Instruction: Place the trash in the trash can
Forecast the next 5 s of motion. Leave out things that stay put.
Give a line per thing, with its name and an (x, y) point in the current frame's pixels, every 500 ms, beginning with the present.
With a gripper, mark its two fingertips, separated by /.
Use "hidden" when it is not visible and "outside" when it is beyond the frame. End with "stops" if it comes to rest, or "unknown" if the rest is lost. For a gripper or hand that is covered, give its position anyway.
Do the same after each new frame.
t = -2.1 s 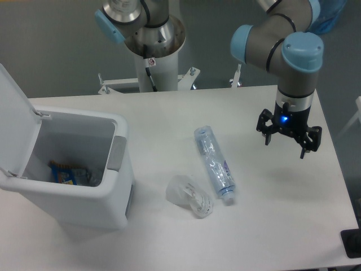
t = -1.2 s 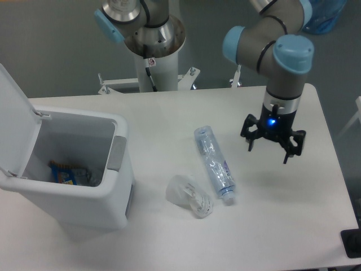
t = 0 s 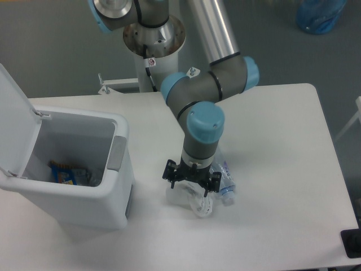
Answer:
clear plastic bag: (190, 195) (197, 206) (192, 228) (192, 230) (198, 232) (208, 231) (205, 211) (170, 179) (94, 149) (72, 166) (86, 172)
gripper: (205, 195)/(174, 187) (208, 198)/(178, 193) (195, 205)/(195, 205) (196, 207)/(196, 207) (202, 209)/(202, 209) (211, 209)/(211, 209) (208, 193)/(208, 193) (179, 166)/(179, 166) (106, 135)/(106, 135) (76, 136)/(51, 122) (92, 137)/(52, 115)

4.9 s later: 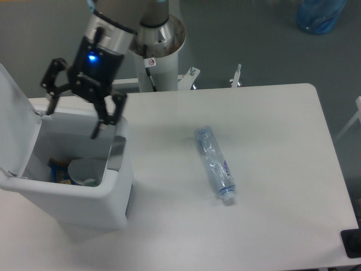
clear plastic water bottle: (215, 164) (215, 164) (215, 164) (215, 164) (215, 164) (215, 164) (215, 164) (217, 163) (218, 168) (211, 177) (169, 174)
gripper: (87, 136)/(47, 114) (214, 157)/(172, 147) (268, 175)/(233, 170) (259, 171)/(226, 171) (241, 178)/(211, 176) (239, 180)/(208, 178) (237, 182)/(207, 180) (228, 184)/(212, 183) (229, 188)/(213, 188) (233, 197)/(212, 196) (206, 199)/(180, 191)

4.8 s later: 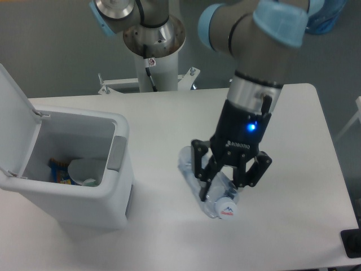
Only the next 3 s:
clear plastic water bottle: (208, 182) (121, 164) (54, 151) (59, 155) (71, 158) (68, 160) (65, 161)
gripper: (228, 199)/(205, 196) (148, 189)/(120, 176) (46, 171)/(19, 153) (61, 179)/(32, 154) (83, 177)/(45, 145) (227, 173)/(183, 155) (284, 173)/(245, 163)

